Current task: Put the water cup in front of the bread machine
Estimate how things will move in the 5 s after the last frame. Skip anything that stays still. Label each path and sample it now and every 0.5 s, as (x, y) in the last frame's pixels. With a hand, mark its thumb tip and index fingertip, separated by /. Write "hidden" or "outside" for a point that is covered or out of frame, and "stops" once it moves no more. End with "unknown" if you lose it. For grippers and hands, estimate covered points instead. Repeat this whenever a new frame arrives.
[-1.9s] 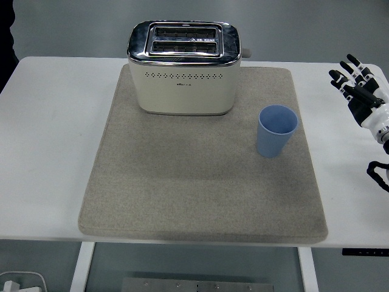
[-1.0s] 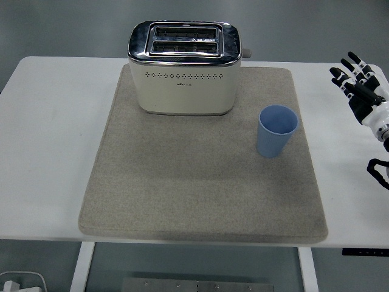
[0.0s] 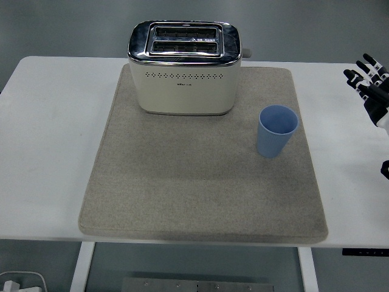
black and white robot hand: (359, 86)/(365, 55) (366, 83)/(372, 50) (377, 87)/(380, 50) (378, 104)/(377, 61) (354, 129)/(356, 85) (323, 146)/(332, 104) (307, 157)/(314, 114) (295, 154)/(302, 113) (285, 149)/(292, 109) (278, 145)/(285, 106) (270, 145)/(277, 107)

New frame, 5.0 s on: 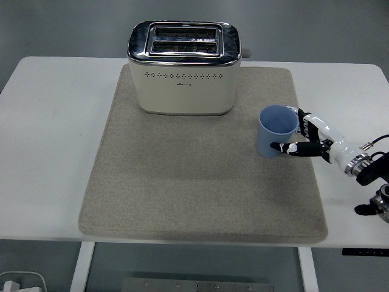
blue plastic cup: (277, 130) (274, 130) (271, 130) (273, 131) (276, 130) (280, 124) (283, 108) (254, 109) (214, 111) (196, 112) (181, 122)
black and white robot hand: (270, 145)/(278, 106) (262, 145)/(270, 108) (258, 147)/(267, 112) (259, 144)/(272, 115) (261, 143)/(277, 115) (264, 135)/(281, 109) (267, 120)/(286, 92) (238, 123)/(256, 92) (199, 125)/(215, 93) (183, 128)/(196, 94) (171, 140)/(180, 105)

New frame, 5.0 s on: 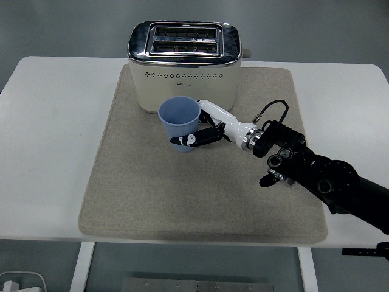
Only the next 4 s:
black and white robot hand: (170, 141)/(179, 106) (170, 135)/(181, 101) (172, 137)/(181, 101) (174, 137)/(178, 96) (180, 135)/(181, 91) (199, 134)/(199, 91) (235, 131)/(237, 90) (279, 109)/(290, 75) (323, 88)/(324, 56)

